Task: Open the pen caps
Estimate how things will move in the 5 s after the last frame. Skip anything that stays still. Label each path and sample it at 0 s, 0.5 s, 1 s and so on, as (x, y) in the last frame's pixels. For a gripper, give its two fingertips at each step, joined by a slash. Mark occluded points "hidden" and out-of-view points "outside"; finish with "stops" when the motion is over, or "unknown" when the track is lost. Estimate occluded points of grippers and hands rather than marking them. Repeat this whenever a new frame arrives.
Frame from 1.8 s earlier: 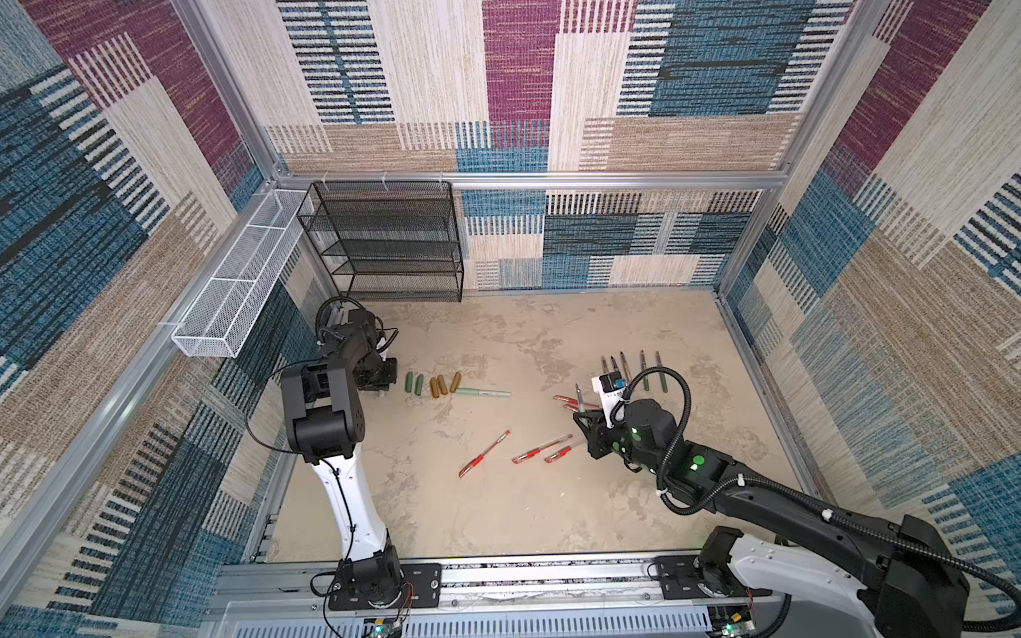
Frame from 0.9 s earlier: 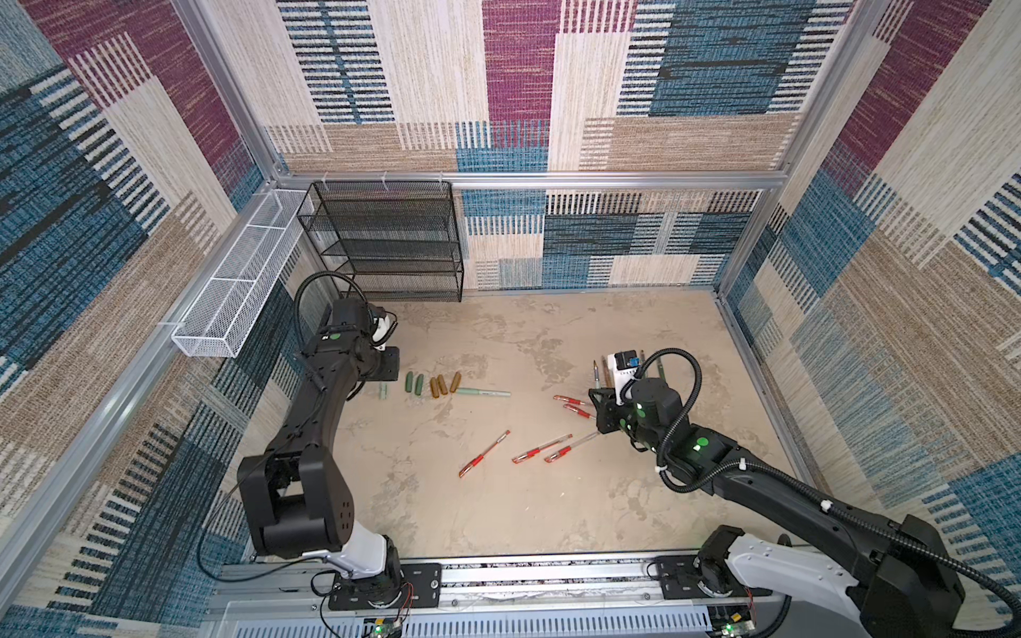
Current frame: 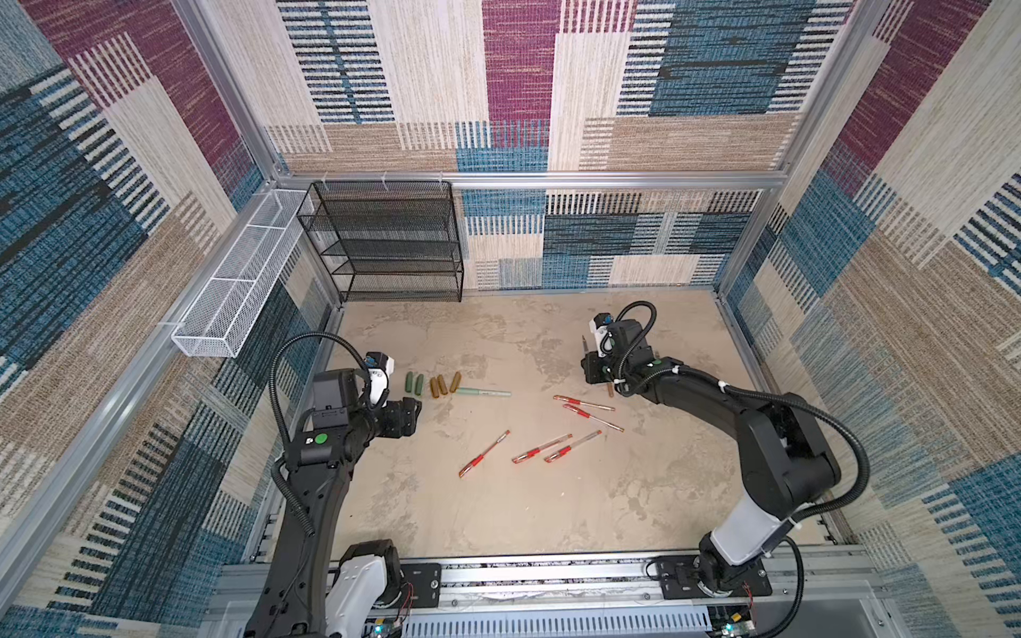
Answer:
light green pen: (589, 357) (592, 375) stops
light green pen: (483, 392) (483, 392) (483, 392) (483, 392) (483, 392) (483, 392) (485, 395) (495, 401) (498, 402) (507, 397) (472, 404)
light green pen cap: (467, 391) (467, 391) (467, 391) (467, 391) (467, 391) (467, 391) (470, 387) (481, 391) (485, 391) (494, 386) (460, 391)
robot's left gripper: (385, 403)/(420, 405) (382, 399)/(417, 401) (383, 398)/(418, 399) (383, 398)/(418, 399) (382, 398)/(417, 399) (381, 398)/(417, 399) (383, 398)/(418, 399) (384, 398)/(419, 399) (384, 397)/(419, 399) (392, 396)/(426, 398) (421, 397)/(445, 395)
robot's right gripper: (582, 363)/(585, 362) (588, 377)/(591, 377) (589, 376)/(595, 376) (568, 352)/(583, 350) (503, 375)/(520, 365) (476, 393)/(490, 381) (488, 404)/(494, 397) (502, 409)/(504, 407) (501, 410)/(508, 404) (509, 407)/(511, 405) (476, 409)/(479, 407)

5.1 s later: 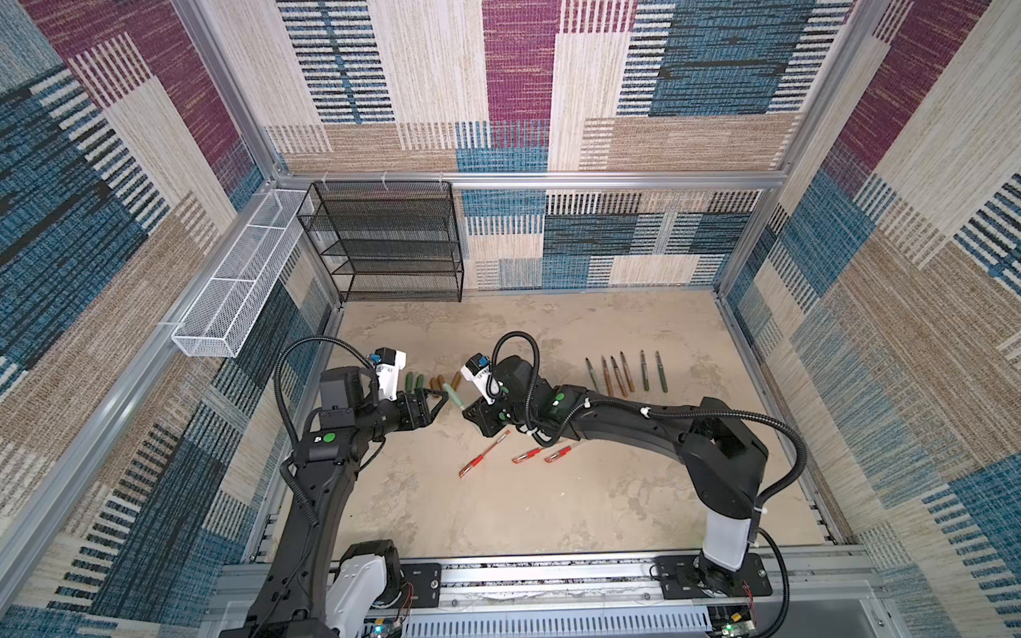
light green pen: (463, 407) (450, 416) (449, 418) (448, 420) (453, 421) (483, 423) (513, 425) (537, 425) (553, 420) (551, 400) (549, 379)
light green pen cap: (451, 392) (439, 404) (437, 405) (435, 406) (431, 404) (415, 393) (399, 381) (392, 380) (392, 384) hidden hidden
robot's left gripper: (424, 398)/(446, 395) (427, 399)/(439, 395) (430, 396)/(434, 395) (429, 396)/(433, 394) (432, 403)/(436, 402) (393, 364)/(398, 363) (393, 367)/(397, 367) (391, 383)/(395, 383) (388, 385)/(397, 385) (386, 378)/(399, 378) (394, 388)/(419, 386)
robot's right gripper: (465, 412)/(468, 410) (443, 419)/(446, 416) (436, 423)/(441, 418) (434, 427)/(437, 423) (444, 438)/(447, 436) (484, 458)/(486, 455) (512, 440)/(515, 438) (544, 436)/(547, 434) (550, 439)/(553, 437) (550, 433)/(553, 431) (544, 396)/(547, 394)

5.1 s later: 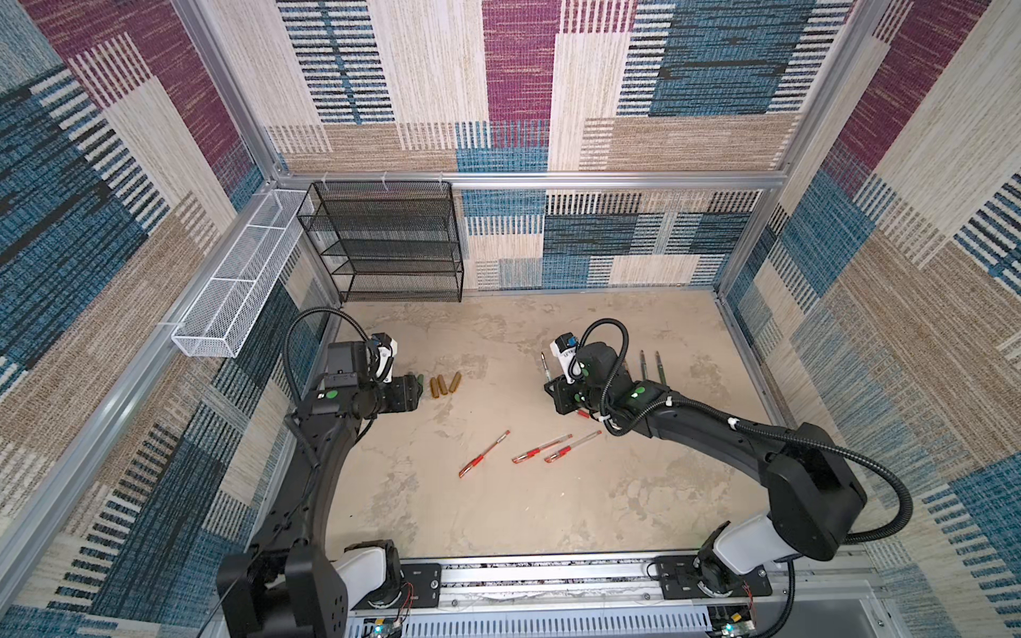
light green pen: (549, 375) (562, 360) (574, 365) (576, 376) (576, 376) (576, 376) (576, 376) (576, 376) hidden hidden (576, 376)
red pen: hidden (584, 404) (584, 404) (584, 404) (584, 404) (584, 404) (584, 405) (575, 403) (552, 396) (504, 404) (466, 419)
red pen cap: hidden (563, 397) (563, 397) (563, 397) (563, 397) (564, 395) (564, 392) (556, 387) (535, 378) (488, 380) (450, 397)
red pen: (594, 418) (594, 418) (594, 418) (594, 418) (594, 418) (593, 419) (592, 419) (588, 424) (578, 435) stops
red pen: (573, 447) (573, 447) (573, 447) (573, 447) (573, 447) (573, 447) (573, 447) (570, 453) (562, 468) stops
robot's left gripper: (393, 391)/(421, 389) (392, 393)/(426, 394) (392, 390)/(428, 391) (393, 390)/(428, 392) (392, 390)/(427, 391) (389, 390)/(424, 390) (387, 390)/(423, 390) (387, 390)/(423, 390) (391, 389)/(425, 389) (418, 387)/(443, 385) (436, 387)/(450, 385)
robot's right gripper: (546, 387)/(549, 386) (558, 370)/(561, 369) (573, 373)/(576, 373) (577, 378)/(584, 377) (580, 379)/(592, 376) (582, 401)/(595, 395) (584, 405)/(593, 400) (573, 409)/(575, 408) (557, 399)/(560, 398) (502, 403)/(504, 402) (462, 416)/(463, 414)

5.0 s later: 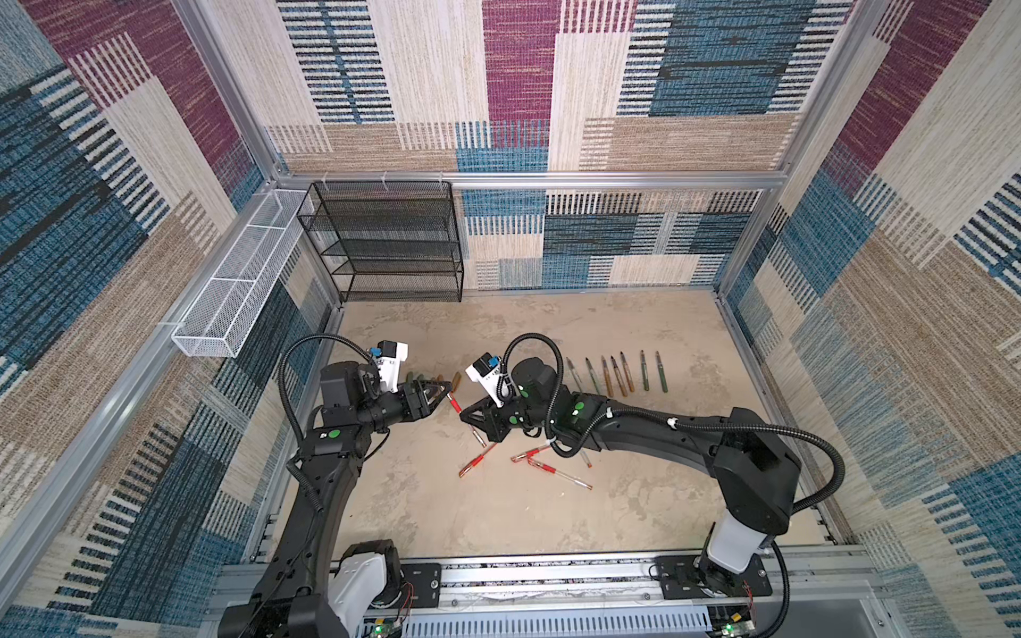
red pen: (466, 419) (458, 423) (455, 423) (479, 443) (517, 435) (571, 430) (608, 429) (629, 429) stops
red pen cap: (450, 397) (444, 400) (442, 399) (445, 399) (429, 359) (441, 353) (450, 349) stops
robot's left gripper: (436, 387)/(450, 385) (445, 387)/(446, 387) (443, 386)/(445, 386) (442, 386)/(444, 385) (429, 348)/(431, 347) (446, 344)/(448, 343) (452, 347)/(454, 347) (445, 347)/(455, 345) (438, 341)/(452, 338) (423, 372)/(448, 369) (396, 376)/(426, 372)
robot's right gripper: (462, 416)/(463, 414) (452, 420)/(453, 418) (445, 417)/(446, 416) (470, 441)/(471, 439) (508, 432)/(510, 430) (569, 418)/(572, 417) (602, 420)/(605, 419) (624, 421)/(627, 421) stops

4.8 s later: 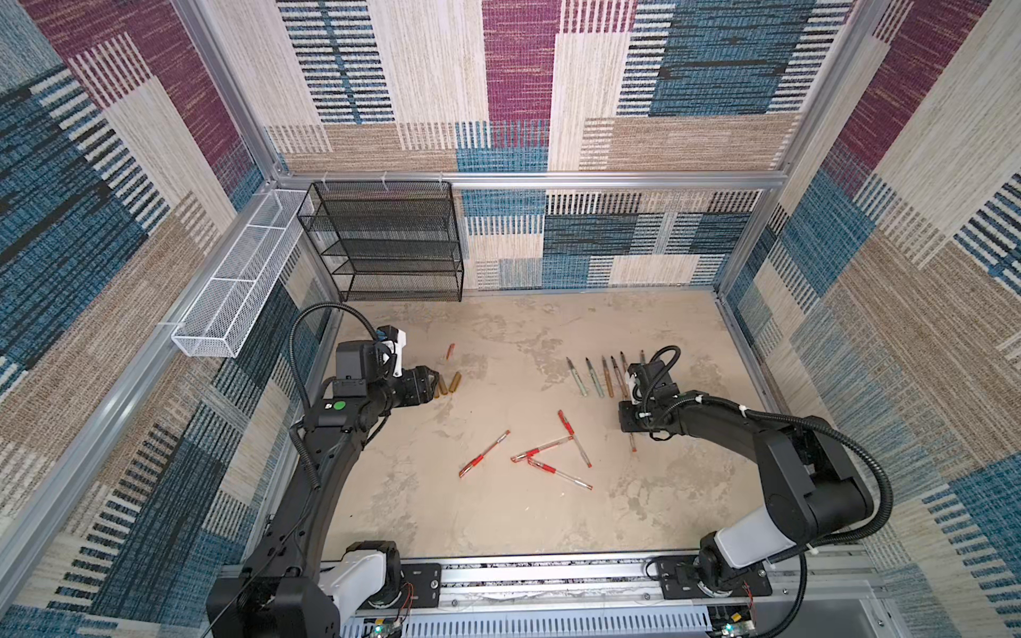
red pen: (574, 439) (574, 439) (574, 439) (574, 434) (573, 426) (571, 418) (526, 414) (475, 416) (472, 419) (469, 419) (478, 433)
red pen cap: (563, 418) (563, 418) (563, 418) (562, 413) (561, 404) (560, 396) (513, 391) (461, 392) (456, 394) stops
robot's left gripper: (410, 379)/(438, 376) (388, 376)/(418, 371) (383, 377)/(414, 371) (381, 378)/(413, 371) (381, 377)/(413, 371) (391, 375)/(420, 369) (426, 380)/(446, 373) (452, 386)/(469, 380) (462, 383)/(462, 383) stops
robot's right gripper: (625, 419)/(629, 419) (623, 416)/(632, 416) (600, 427)/(613, 425) (576, 449)/(588, 445) (579, 438)/(584, 436) (576, 424)/(577, 424) (530, 414)/(531, 414) (476, 420)/(478, 419) (471, 423)/(473, 422) stops

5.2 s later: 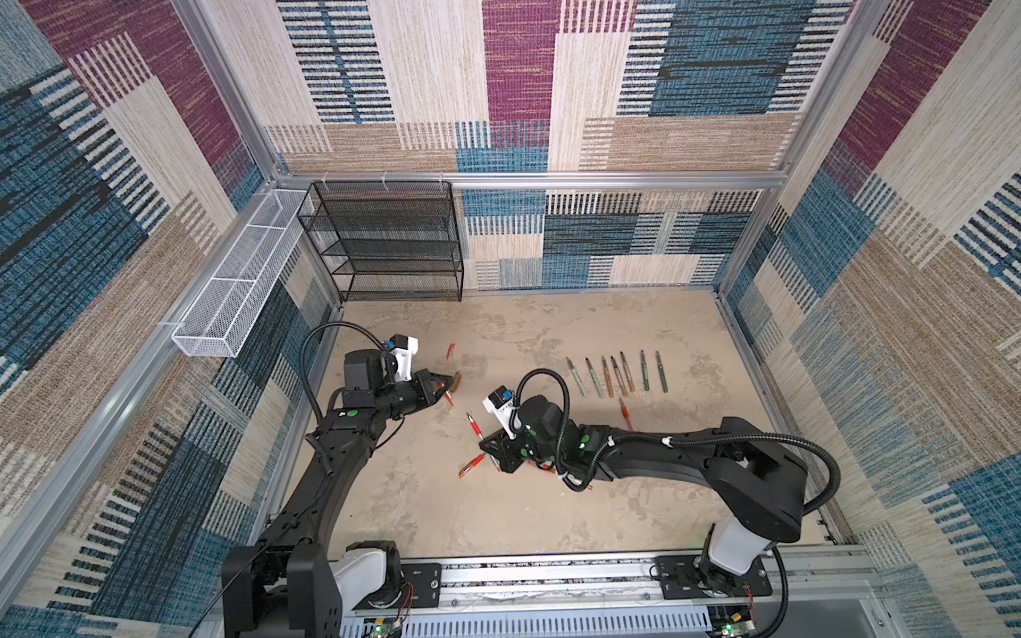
red pen: (482, 439) (510, 438) (551, 427) (580, 423) (592, 426) (600, 426) (608, 427) stops
red pen cap: (448, 397) (435, 375) (432, 358) stops
robot's left gripper: (451, 381)/(453, 380) (435, 361)/(437, 361) (436, 342)/(439, 342) (437, 345)/(440, 345) (437, 347)/(440, 347) (433, 339)/(445, 339) (429, 343)/(444, 342) (416, 376)/(444, 377) (398, 385)/(432, 385) stops
robot's right gripper: (481, 444)/(483, 442) (506, 441)/(508, 440) (547, 432)/(550, 431) (576, 429)/(578, 429) (586, 431)/(589, 430) (598, 429)/(601, 429) (607, 432)/(609, 432) (607, 430)/(610, 430) (610, 429)/(614, 429) (607, 422)/(617, 421) (579, 448)/(593, 444)

